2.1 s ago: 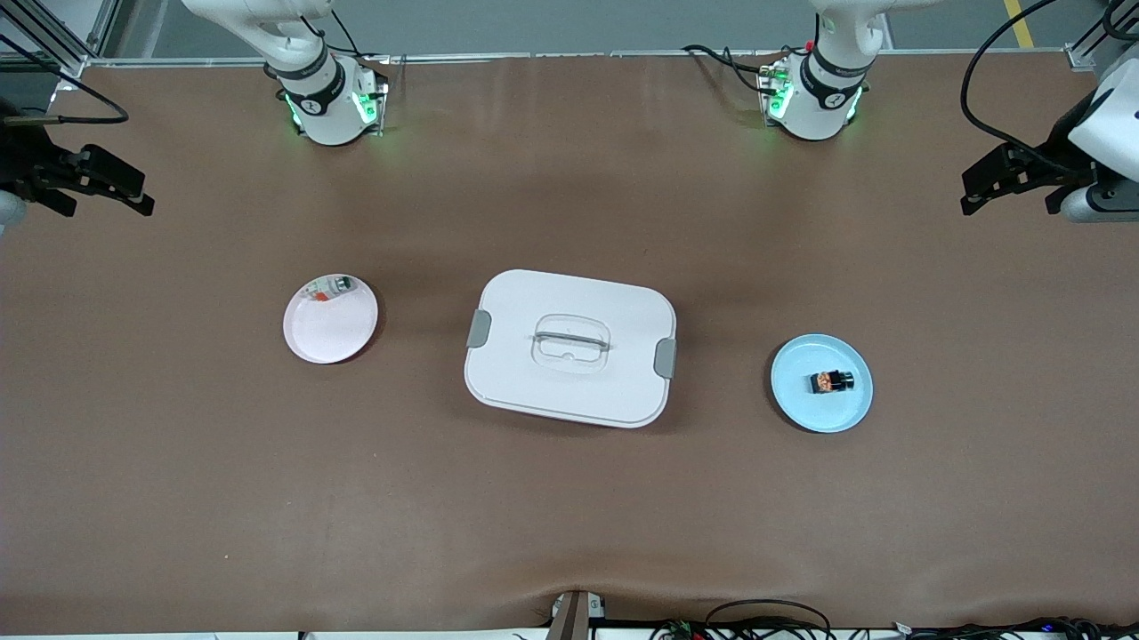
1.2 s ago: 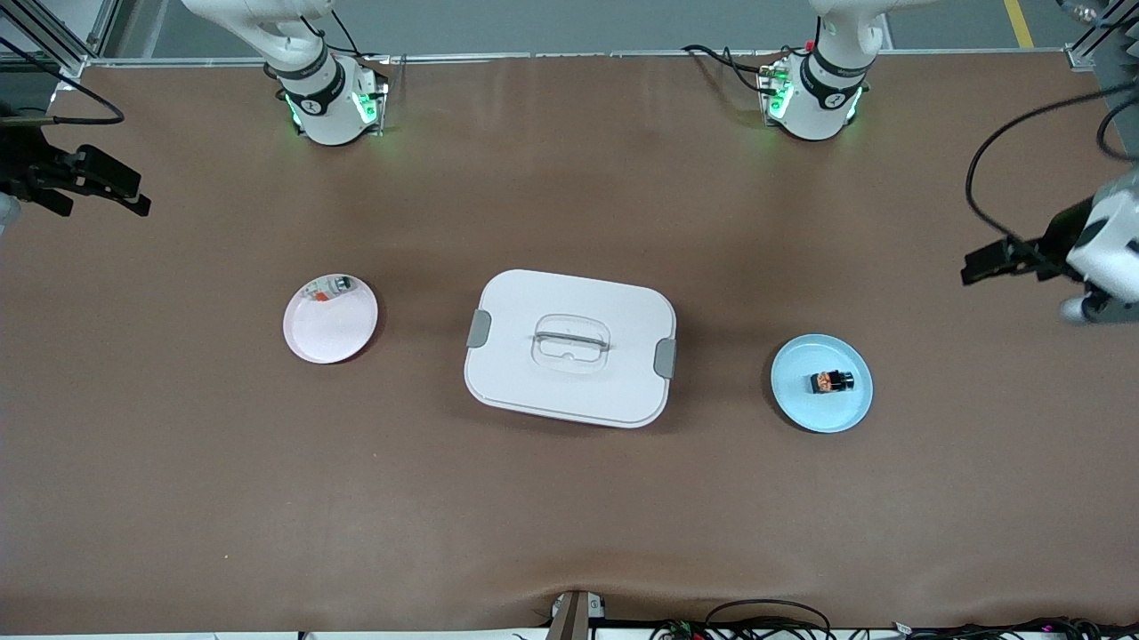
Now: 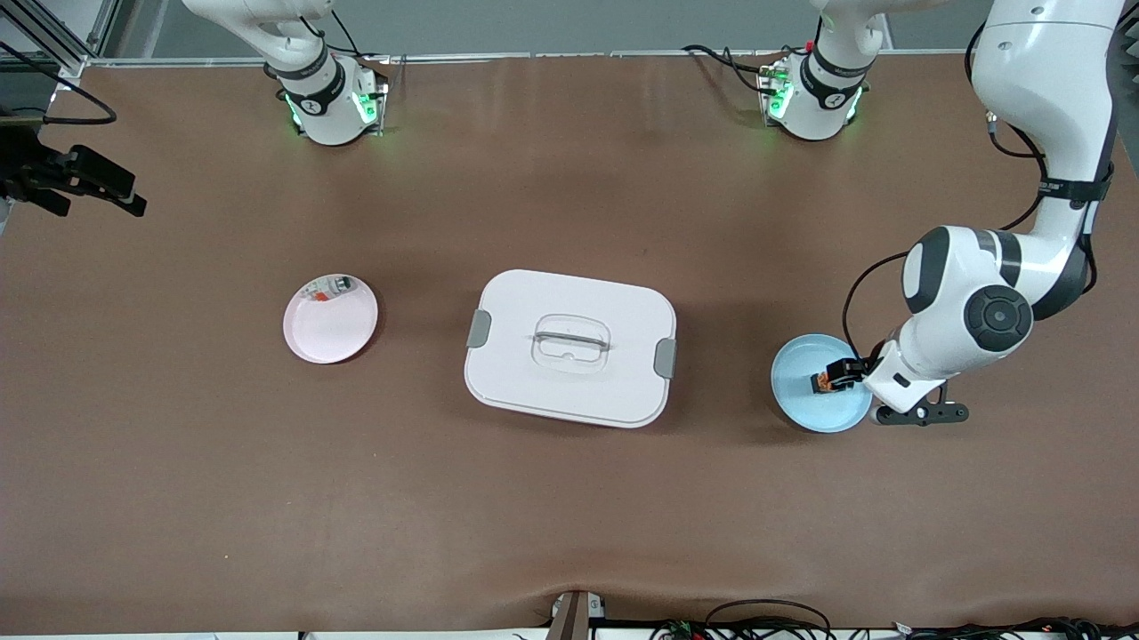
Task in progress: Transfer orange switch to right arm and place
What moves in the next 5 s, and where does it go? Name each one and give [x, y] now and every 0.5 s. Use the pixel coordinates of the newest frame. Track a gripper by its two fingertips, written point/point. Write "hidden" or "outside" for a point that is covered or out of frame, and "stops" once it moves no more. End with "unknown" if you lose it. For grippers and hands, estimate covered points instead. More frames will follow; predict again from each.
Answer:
orange and black switch: [831, 380] [831, 380] [831, 380] [831, 380] [832, 381] [838, 387] [821, 380] [747, 346] [646, 299] [569, 254] [525, 231]
robot's left gripper: [838, 379]/[890, 377] [829, 385]/[878, 382] [819, 386]/[867, 384] [811, 382]/[857, 380] [814, 383]/[848, 382] [822, 397]/[858, 392] [825, 390]/[860, 377] [737, 357]/[765, 329] [632, 305]/[652, 267] [553, 269]/[568, 229] [513, 250]/[524, 208]
robot's right gripper: [70, 209]/[140, 209] [70, 209]/[140, 209] [70, 209]/[140, 209] [70, 209]/[140, 209] [70, 209]/[140, 209] [64, 214]/[136, 215] [60, 216]/[132, 216] [60, 216]/[132, 216] [122, 218]/[181, 210] [245, 226]/[272, 214] [350, 215]/[374, 195]

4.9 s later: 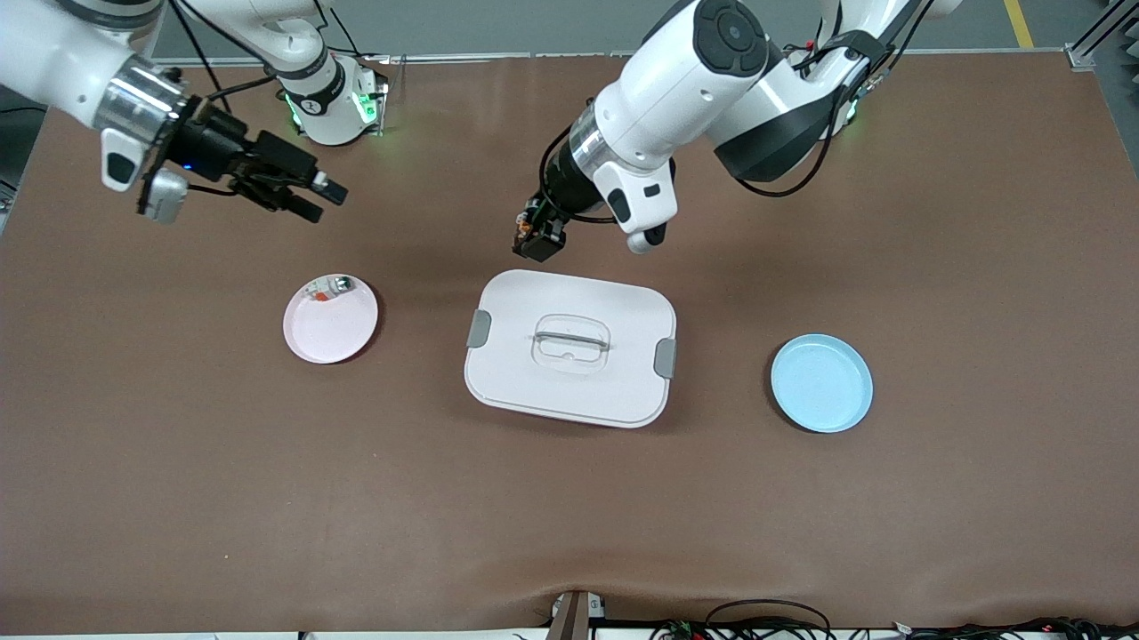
orange and black switch: [529, 231] [514, 229] [496, 219] [489, 215] [481, 215] [481, 218] [477, 222] [450, 232] [395, 251] [349, 276] [335, 292]
robot's left gripper: [518, 250]/[530, 209] [507, 250]/[517, 208] [489, 236]/[501, 196] [481, 231]/[494, 191] [470, 233]/[483, 193] [471, 234]/[483, 194] [496, 250]/[518, 200] [626, 310]/[657, 263] [810, 356]/[855, 320] [908, 334]/[965, 304] [973, 298]/[1043, 279]
robot's right gripper: [322, 217]/[346, 200] [410, 207]/[438, 184] [453, 231]/[486, 212] [469, 228]/[503, 209] [487, 225]/[510, 213] [493, 225]/[506, 218] [494, 225]/[507, 218] [457, 239]/[473, 227] [396, 262]/[410, 246] [350, 280]/[360, 262] [342, 295]/[349, 278]

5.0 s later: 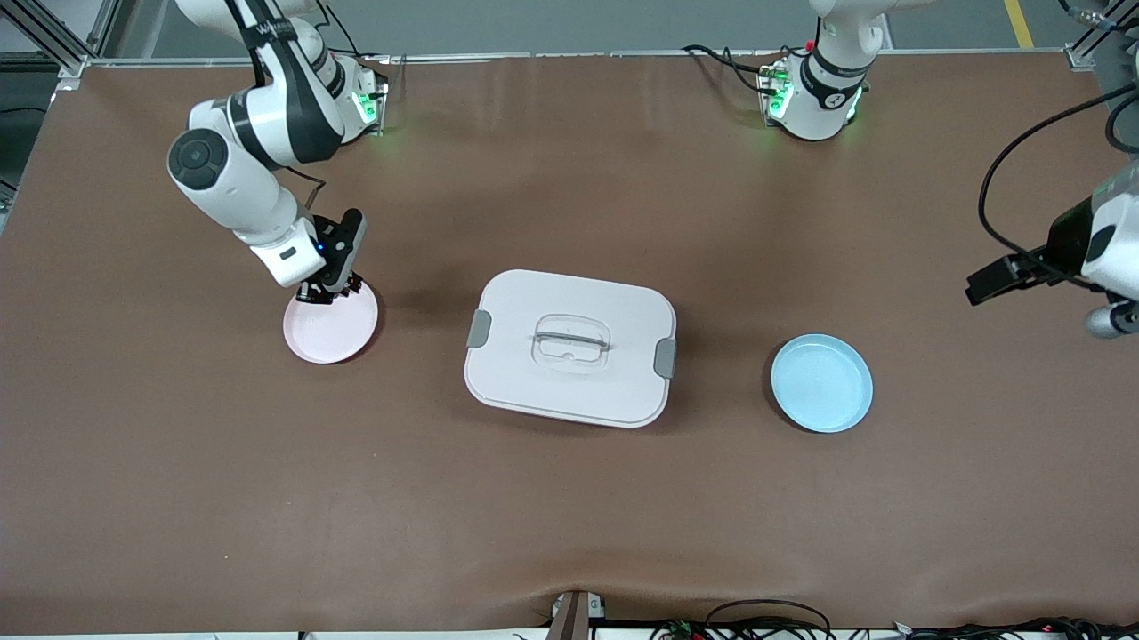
orange and black switch: [335, 292] [331, 315] [329, 320] stops
robot's left gripper: [973, 298]/[1043, 279] [964, 233]/[1038, 219] [946, 205]/[1019, 196] [944, 199]/[1019, 195] [944, 194]/[1020, 192] [951, 193]/[1027, 190] [953, 191]/[1030, 188] [961, 186]/[1039, 183] stops
robot's right gripper: [342, 295]/[349, 278] [345, 319]/[349, 302] [342, 322]/[346, 306] [326, 328]/[330, 313] [332, 336]/[336, 321] [326, 351]/[336, 312] [311, 343]/[326, 299] [249, 324]/[279, 278] [162, 302]/[210, 266] [118, 280]/[182, 262] [84, 271]/[154, 260]

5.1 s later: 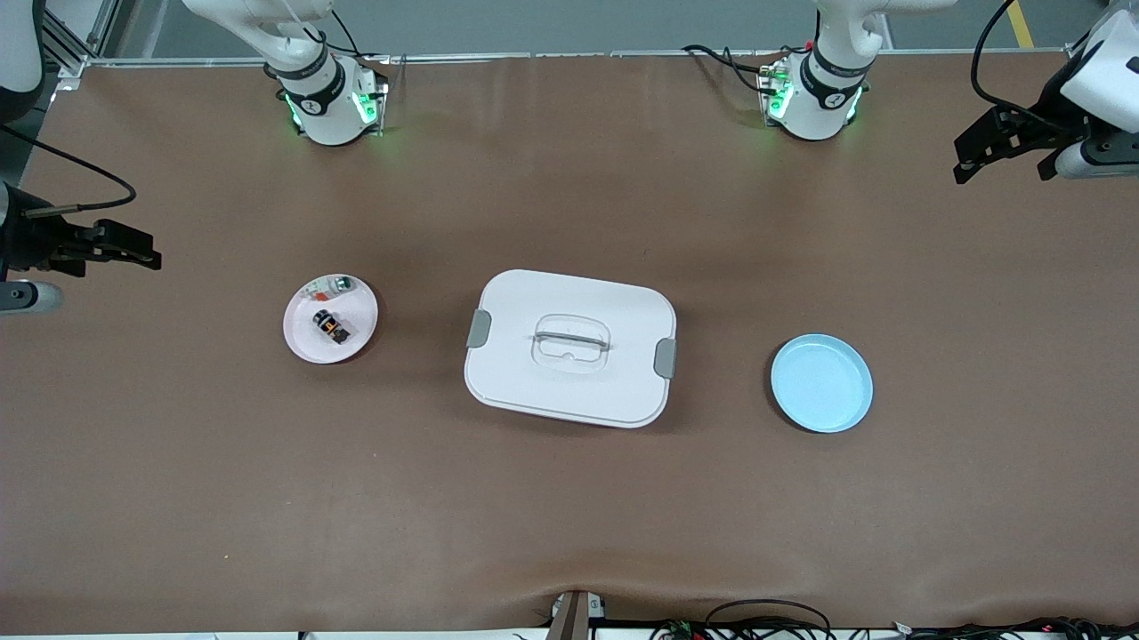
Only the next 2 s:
robot's right gripper: [85, 269]/[155, 262] [76, 260]/[147, 259] [80, 241]/[150, 241] stops

